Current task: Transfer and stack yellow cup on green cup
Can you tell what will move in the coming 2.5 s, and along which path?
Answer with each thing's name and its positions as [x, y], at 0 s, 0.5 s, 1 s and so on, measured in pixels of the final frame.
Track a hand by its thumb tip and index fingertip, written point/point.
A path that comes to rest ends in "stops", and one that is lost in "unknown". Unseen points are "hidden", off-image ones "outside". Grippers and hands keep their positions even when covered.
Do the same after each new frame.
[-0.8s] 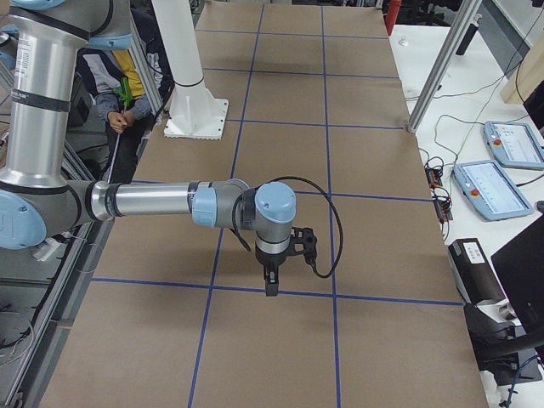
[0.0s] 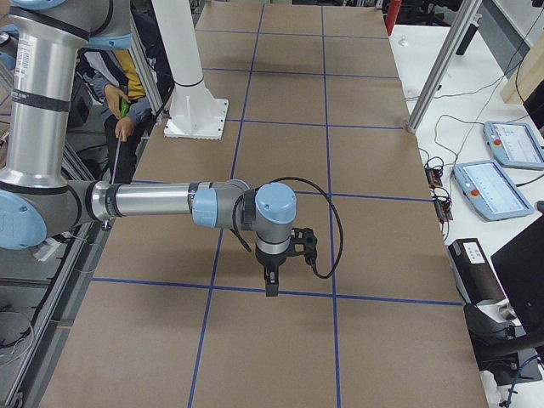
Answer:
green-handled reacher stick: [116, 160] [110, 174] [104, 187] stops
human hand on the left: [128, 101]/[121, 115] [123, 116]/[116, 126] [118, 131]/[111, 136] stops
human hand on the right: [117, 132]/[122, 140] [121, 138]/[127, 147] [124, 144]/[132, 154] [128, 140]/[135, 150] [130, 137]/[138, 147] [131, 134]/[139, 144]

